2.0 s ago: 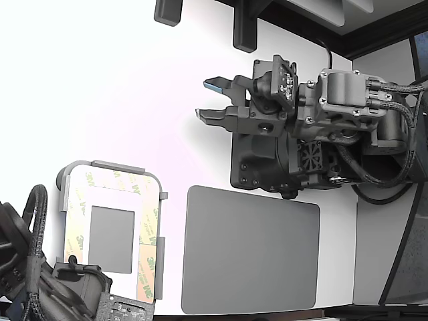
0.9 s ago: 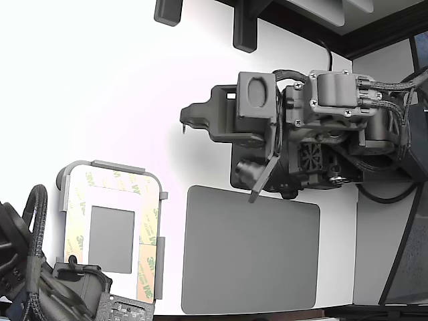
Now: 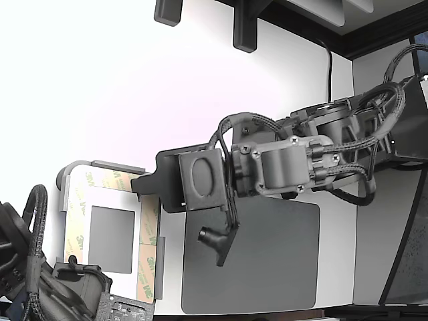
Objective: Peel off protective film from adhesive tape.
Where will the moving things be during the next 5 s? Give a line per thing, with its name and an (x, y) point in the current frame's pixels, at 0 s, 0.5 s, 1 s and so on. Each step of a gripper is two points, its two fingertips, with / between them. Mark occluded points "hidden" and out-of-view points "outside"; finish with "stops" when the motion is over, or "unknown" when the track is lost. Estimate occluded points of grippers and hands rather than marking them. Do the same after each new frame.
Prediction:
right gripper: (131, 185)/(135, 190) (125, 218)/(128, 224) (126, 248)/(129, 253) (122, 265)/(125, 270) (119, 278)/(122, 282) (119, 283)/(122, 287) stops

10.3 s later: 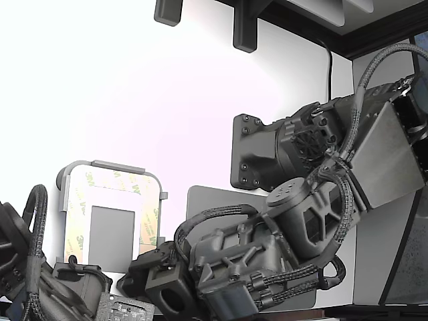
right gripper: (116, 285)/(120, 289) (119, 285)/(122, 289) (122, 287)/(126, 291) (124, 288)/(128, 292) (123, 288)/(126, 292) (120, 289)/(123, 293) (122, 290)/(125, 294) (124, 291)/(127, 295) (125, 291)/(128, 295) stops

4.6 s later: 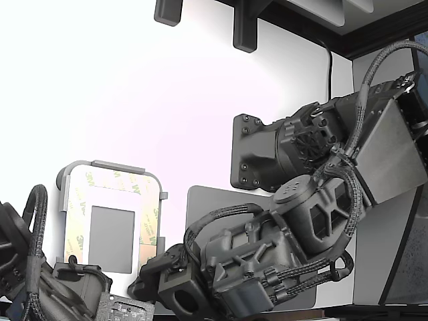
right gripper: (127, 290)/(130, 294) (128, 290)/(132, 294) (128, 290)/(132, 294) (127, 289)/(131, 293) (126, 287)/(129, 291) (125, 284)/(128, 288) (125, 280)/(128, 284) (129, 268)/(131, 273) (165, 221)/(168, 228) (228, 112)/(218, 142) (219, 63)/(210, 92)

